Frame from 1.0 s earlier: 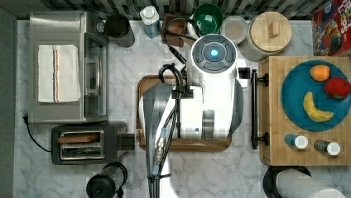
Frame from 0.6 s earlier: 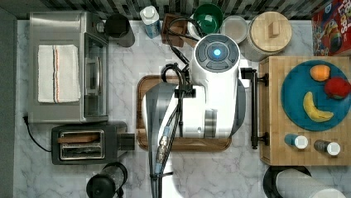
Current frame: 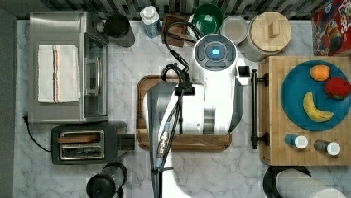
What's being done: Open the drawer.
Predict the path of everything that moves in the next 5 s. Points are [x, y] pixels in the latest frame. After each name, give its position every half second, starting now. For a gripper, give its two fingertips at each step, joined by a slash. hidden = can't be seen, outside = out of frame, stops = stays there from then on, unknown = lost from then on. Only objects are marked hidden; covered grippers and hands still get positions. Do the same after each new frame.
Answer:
wooden drawer with black handle: [301, 110] [301, 110] [301, 110] [301, 110] [301, 110] [301, 110] [301, 110] [301, 110] [301, 110] [300, 110] [293, 110]
gripper: [217, 99]/[194, 82] [233, 97]/[206, 91] [243, 95]/[217, 97] [262, 96]/[235, 98] [272, 96]/[245, 97] [270, 98]/[244, 99] [263, 105]/[239, 106] [263, 109]/[240, 110] [262, 104]/[239, 105] [261, 103]/[237, 104] [252, 104]/[230, 103]

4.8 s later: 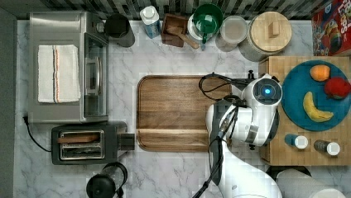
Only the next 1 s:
wooden drawer with black handle: [298, 110] [284, 110] [270, 110]
gripper: [258, 106]/[235, 105] [240, 101]/[218, 100] [222, 100]/[200, 100]

